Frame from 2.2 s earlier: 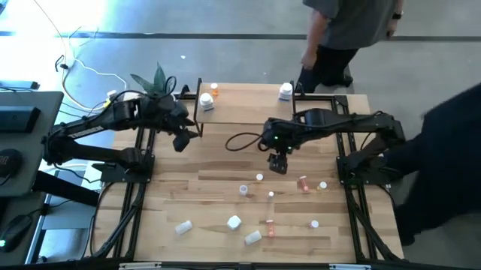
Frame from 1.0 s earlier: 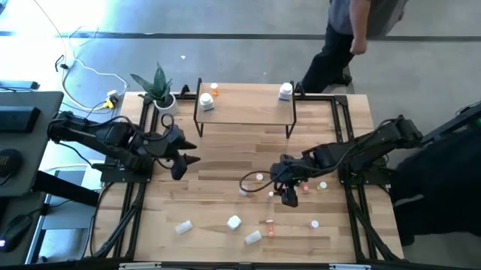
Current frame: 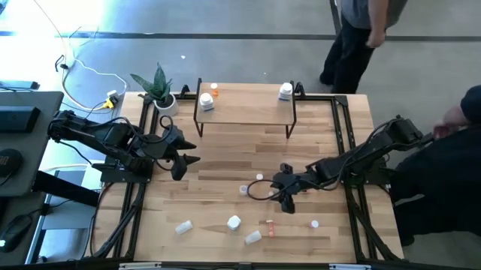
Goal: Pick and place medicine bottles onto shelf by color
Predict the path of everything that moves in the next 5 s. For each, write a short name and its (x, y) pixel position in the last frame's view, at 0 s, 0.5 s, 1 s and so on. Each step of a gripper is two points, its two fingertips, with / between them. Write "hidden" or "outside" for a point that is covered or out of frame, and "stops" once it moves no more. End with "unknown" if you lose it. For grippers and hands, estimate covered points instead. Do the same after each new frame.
slim white bottle: (271, 197) (271, 197) (271, 197) (271, 197) (271, 197) (271, 197) (272, 195) (271, 186) (269, 170) (270, 140) (276, 116)
robot's left gripper: (197, 148)/(201, 158) (197, 147)/(201, 158) (199, 149)/(203, 160) (202, 152)/(206, 164) (202, 153)/(206, 164) (202, 153)/(206, 164) (202, 153)/(206, 164) (202, 152)/(207, 163) (203, 149)/(207, 161) (203, 136)/(208, 147) (208, 123)/(214, 134)
robot's right gripper: (270, 199)/(270, 187) (269, 200)/(269, 188) (268, 199)/(269, 190) (269, 197)/(269, 194) (269, 199)/(270, 196) (269, 200)/(270, 197) (271, 195)/(271, 192) (272, 189)/(273, 186) (270, 170)/(270, 166) (269, 136)/(270, 133) (274, 112)/(276, 110)

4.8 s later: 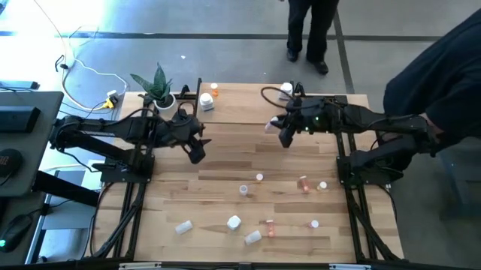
slim white bottle: (271, 124) (283, 104) hidden hidden hidden hidden hidden (284, 108) stops
robot's left gripper: (206, 128)/(211, 139) (210, 119)/(216, 131) (210, 119)/(215, 131) (210, 119)/(215, 131) (211, 120)/(215, 132) (213, 127)/(217, 139) (222, 147)/(223, 160) (223, 184)/(220, 198) (230, 203)/(225, 219) (236, 208)/(232, 223) (238, 214)/(234, 229)
robot's right gripper: (271, 121)/(273, 119) (282, 103)/(284, 101) (280, 103)/(282, 101) (280, 105)/(283, 103) (280, 107)/(285, 104) (280, 104)/(288, 100) (275, 110)/(282, 105) (271, 125)/(276, 119) (270, 134)/(275, 126) stops

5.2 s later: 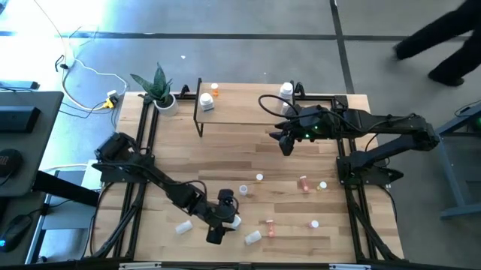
large square white bottle: (234, 223) (234, 223) (236, 216) (239, 190) (231, 147) (222, 115) (219, 105) stops
robot's left gripper: (239, 215)/(235, 230) (238, 218)/(236, 228) (244, 216)/(242, 227) (248, 188)/(246, 199) (238, 140)/(237, 150) (226, 104)/(226, 114) (223, 99)/(223, 108) (225, 103)/(224, 111) (224, 102)/(224, 111) (223, 99)/(224, 110) (224, 97)/(225, 108)
robot's right gripper: (270, 134)/(275, 127) (270, 134)/(275, 127) (270, 135)/(275, 127) (270, 132)/(276, 124) (271, 126)/(277, 119) (271, 124)/(277, 118) (271, 122)/(278, 116) (273, 113)/(281, 109) stops

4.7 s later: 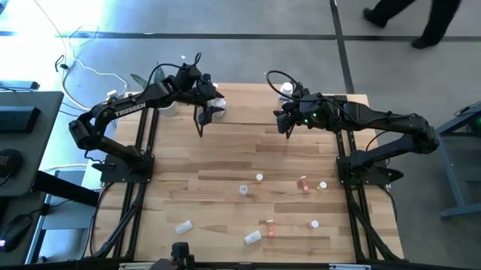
orange bottle with white cap: (259, 178) (259, 178) (259, 178) (259, 178) (259, 178) hidden hidden hidden hidden hidden (257, 139)
robot's left gripper: (224, 98)/(224, 109) (225, 93)/(226, 105) (221, 98)/(222, 109) (219, 131)/(218, 142) (218, 152)/(218, 164) (211, 165)/(212, 178) (205, 177)/(206, 190) (204, 176)/(206, 189) (203, 173)/(205, 186) (207, 154)/(210, 167) (211, 131)/(214, 142)
robot's right gripper: (274, 112)/(281, 107) (274, 112)/(281, 107) (272, 124)/(278, 119) (270, 149)/(275, 143) (266, 173)/(270, 165) (263, 184)/(264, 174) (258, 183)/(258, 174) (258, 182)/(258, 174) (259, 179)/(259, 175) (258, 168)/(259, 163) (259, 144)/(260, 140)

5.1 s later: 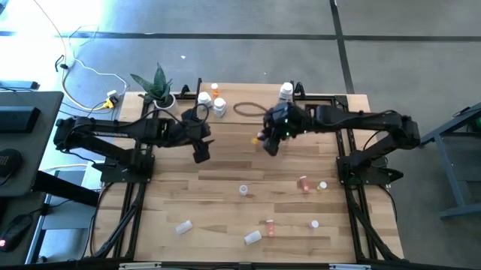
orange bottle with white cap: (257, 139) (268, 106) (278, 92) hidden hidden hidden hidden hidden hidden hidden hidden
robot's left gripper: (210, 128)/(214, 140) (208, 121)/(212, 133) (210, 120)/(214, 132) stops
robot's right gripper: (258, 137)/(260, 133) (269, 105)/(272, 101) (278, 92)/(282, 88) (281, 99)/(285, 96) (287, 99)/(290, 96) (288, 99)/(291, 96) (279, 94)/(282, 91) (271, 102)/(274, 99) (275, 100)/(278, 97) stops

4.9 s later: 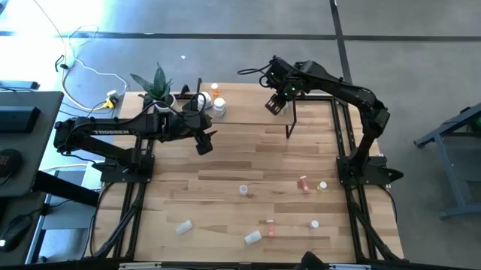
robot's left gripper: (212, 119)/(216, 131) (212, 119)/(216, 131) (212, 119)/(216, 131) (212, 119)/(216, 131) (212, 119)/(216, 131) (214, 129)/(219, 140) (216, 151)/(220, 162) (214, 165)/(217, 176) stops
robot's right gripper: (275, 103)/(280, 98) (275, 99)/(282, 93) (277, 107)/(283, 100) (287, 128)/(292, 119) (298, 141)/(304, 133) (307, 170)/(311, 162) (316, 200)/(317, 190) (318, 221)/(317, 211) (317, 227)/(317, 217) (314, 228)/(314, 218) (314, 226)/(314, 221)

